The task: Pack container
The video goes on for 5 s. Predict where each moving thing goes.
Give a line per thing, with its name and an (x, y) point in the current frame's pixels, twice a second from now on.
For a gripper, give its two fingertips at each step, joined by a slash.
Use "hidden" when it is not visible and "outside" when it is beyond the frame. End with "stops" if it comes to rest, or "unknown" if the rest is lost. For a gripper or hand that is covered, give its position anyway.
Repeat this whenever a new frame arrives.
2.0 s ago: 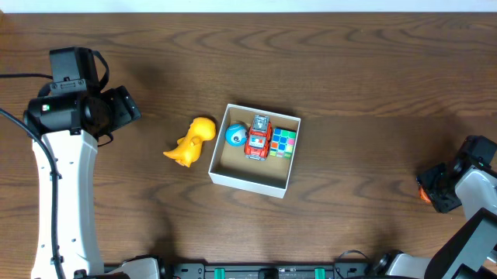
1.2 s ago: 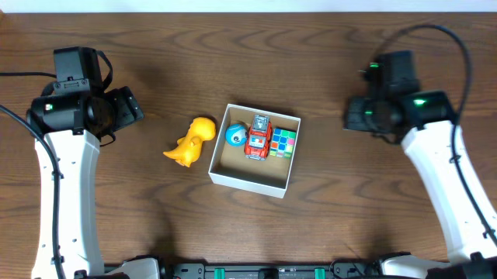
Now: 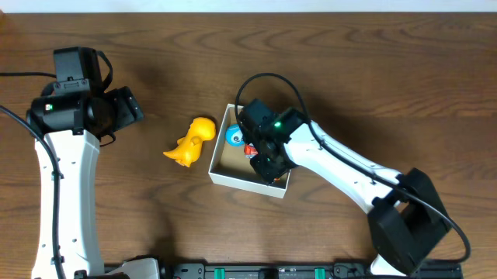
orange round toy: (273, 176) (273, 177) (273, 177) (273, 177) (287, 164) stops
yellow toy dinosaur: (192, 142) (192, 142) (192, 142) (192, 142) (192, 142) (192, 142) (192, 142) (192, 142) (192, 142) (191, 142) (199, 122)
white cardboard box: (255, 150) (255, 150) (255, 150) (255, 150) (266, 141) stops
red toy truck: (258, 137) (258, 137) (258, 137) (258, 137) (263, 129) stops
multicolored puzzle cube: hidden hidden (283, 143) (283, 143) (288, 129) stops
robot's left gripper: (91, 126)/(129, 109) (91, 126)/(129, 109) (91, 126)/(129, 109) (91, 126)/(129, 109) (91, 126)/(129, 109) (91, 126)/(129, 110) (114, 116)/(158, 113) (151, 137)/(189, 140) (169, 143)/(202, 152) (180, 152)/(196, 156) (184, 132)/(191, 134)
robot's right gripper: (263, 177)/(278, 167) (257, 170)/(278, 155) (277, 140)/(277, 140) (282, 126)/(282, 126) (289, 109)/(289, 109) (283, 116)/(291, 111) (341, 63)/(390, 63) (378, 76)/(424, 87) (372, 83)/(416, 93) stops

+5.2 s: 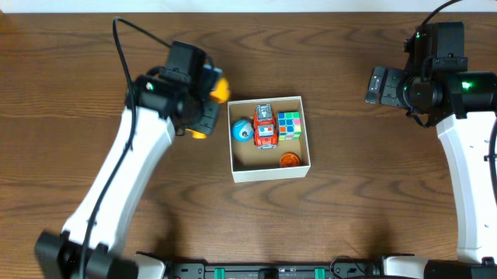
yellow toy dinosaur: (205, 109) (276, 136) (273, 144) (270, 153) stops
robot's left gripper: (202, 114)/(208, 116) (267, 134)/(270, 139) (253, 143)/(268, 167) (252, 135)/(270, 163) (182, 87)/(222, 110) (116, 84)/(163, 87) (92, 139)/(146, 135) (93, 183)/(143, 176) stops
robot's right gripper: (372, 85)/(416, 95) (372, 86)/(416, 95) (372, 86)/(416, 96) (372, 86)/(416, 96) (373, 73)/(418, 78) (369, 60)/(414, 63) (383, 97)/(429, 106) (386, 152)/(429, 165) (380, 179)/(422, 191) (383, 183)/(425, 195) (377, 149)/(425, 150)

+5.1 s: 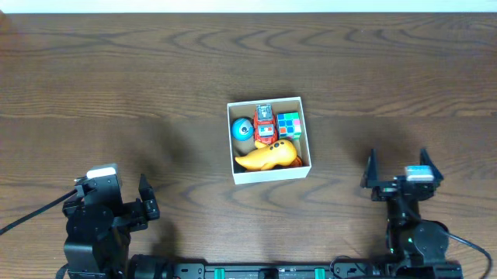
robot's left gripper: (92, 184)/(142, 176) (92, 184)/(142, 176) (92, 184)/(142, 176) (92, 189)/(142, 181) (106, 166)/(155, 164) (125, 158)/(168, 160) (125, 158)/(168, 158) stops
robot's right gripper: (372, 150)/(419, 149) (361, 157)/(405, 153) stops

